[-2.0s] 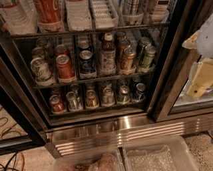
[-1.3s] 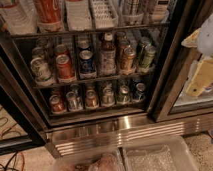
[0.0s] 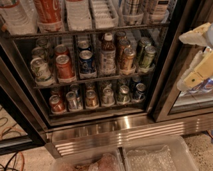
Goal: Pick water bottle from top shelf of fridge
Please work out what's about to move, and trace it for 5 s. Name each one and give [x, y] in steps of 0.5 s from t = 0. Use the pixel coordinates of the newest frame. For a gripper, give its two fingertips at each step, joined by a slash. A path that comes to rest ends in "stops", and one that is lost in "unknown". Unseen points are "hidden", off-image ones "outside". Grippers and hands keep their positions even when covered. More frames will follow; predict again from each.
robot gripper with yellow fingers: [178, 87]/[180, 38] [172, 83]/[175, 35] [159, 73]/[167, 28] [141, 61]/[153, 13] [135, 59]/[148, 12] [106, 61]/[127, 15] [74, 68]/[106, 19] [68, 68]/[102, 21] [51, 69]/[91, 27] [26, 62]/[72, 20] [17, 59]/[65, 18]

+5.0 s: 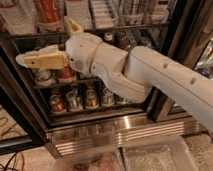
robot gripper with yellow fingers: [17, 59]/[65, 18] [12, 60]/[60, 17] [4, 64]/[51, 21] [4, 60]/[43, 25] [3, 50]/[36, 23] [3, 40]/[32, 19] [2, 37]/[35, 15] [1, 36]/[30, 15] [0, 34]/[29, 14] [0, 32]/[31, 14] [1, 30]/[33, 13]

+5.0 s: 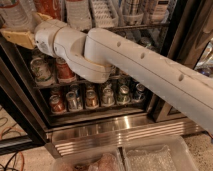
clear plastic water bottle: [12, 12] [12, 12] [12, 12] [12, 12] [11, 12] [11, 12] [11, 12] [11, 12] [9, 9] [7, 8] [8, 12]
robot gripper with yellow fingers: [1, 30]/[33, 13] [0, 26]/[29, 9] [0, 22]/[24, 5] [0, 19]/[21, 4] [0, 16]/[20, 4] [0, 15]/[20, 4] [1, 15]/[21, 4] [2, 13]/[21, 3] [0, 9]/[19, 0] [0, 7]/[15, 0] [0, 17]/[17, 5]

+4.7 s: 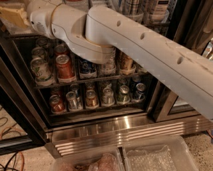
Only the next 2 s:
clear plastic water bottle: [7, 7] [8, 15] [14, 22] [21, 29] [27, 35]
robot gripper with yellow fingers: [0, 6]/[15, 0] [0, 22]/[18, 8] [8, 35]/[25, 19] [17, 45]/[34, 29] [23, 51]/[40, 35]

